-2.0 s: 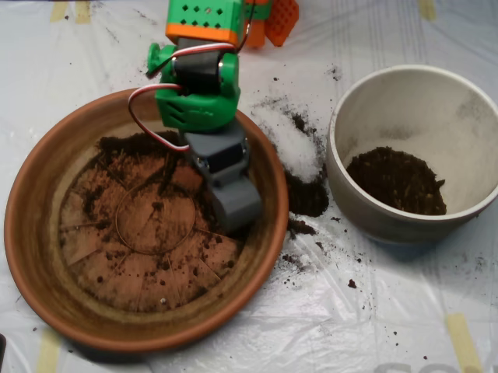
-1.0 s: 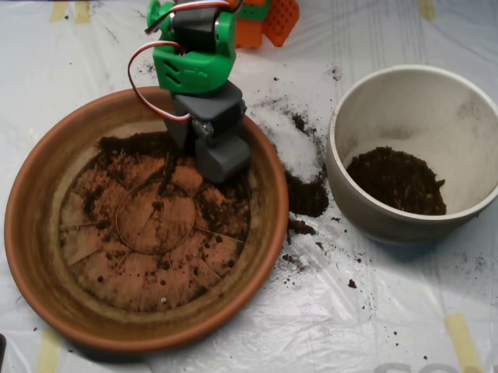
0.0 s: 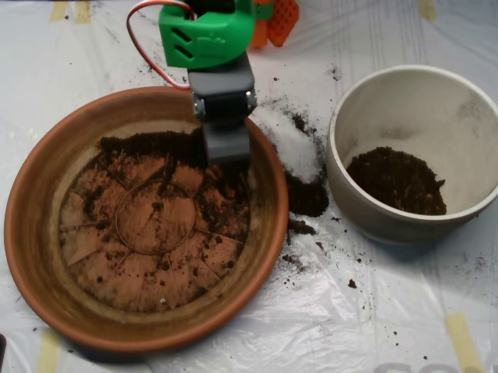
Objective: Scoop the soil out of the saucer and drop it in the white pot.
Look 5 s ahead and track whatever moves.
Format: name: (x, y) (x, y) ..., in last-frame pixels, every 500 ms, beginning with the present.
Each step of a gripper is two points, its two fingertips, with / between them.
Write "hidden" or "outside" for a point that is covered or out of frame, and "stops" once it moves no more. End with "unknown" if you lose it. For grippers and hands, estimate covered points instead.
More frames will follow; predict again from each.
gripper: (222, 148)/(222, 148) (295, 120)/(295, 120) (394, 109)/(427, 124) (365, 94)/(439, 136) (218, 133)/(197, 213) (189, 144)/(159, 227) (186, 163)/(174, 219) (183, 158)/(182, 160) (213, 137)/(213, 137) (254, 110)/(254, 110) (372, 117)/(372, 117)

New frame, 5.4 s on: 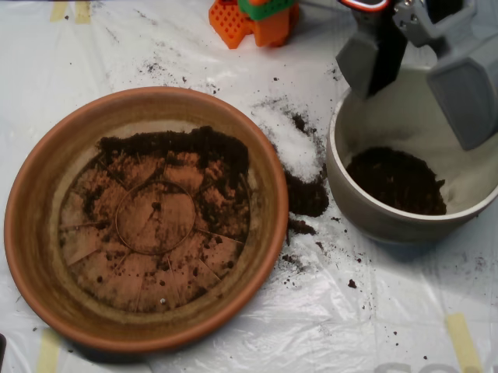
gripper: (401, 98)/(481, 128) (308, 107)/(341, 156) (243, 139)/(241, 194) (266, 112)/(281, 132) (303, 115)/(321, 118) (296, 127)/(296, 127) (287, 130)/(288, 131) stops

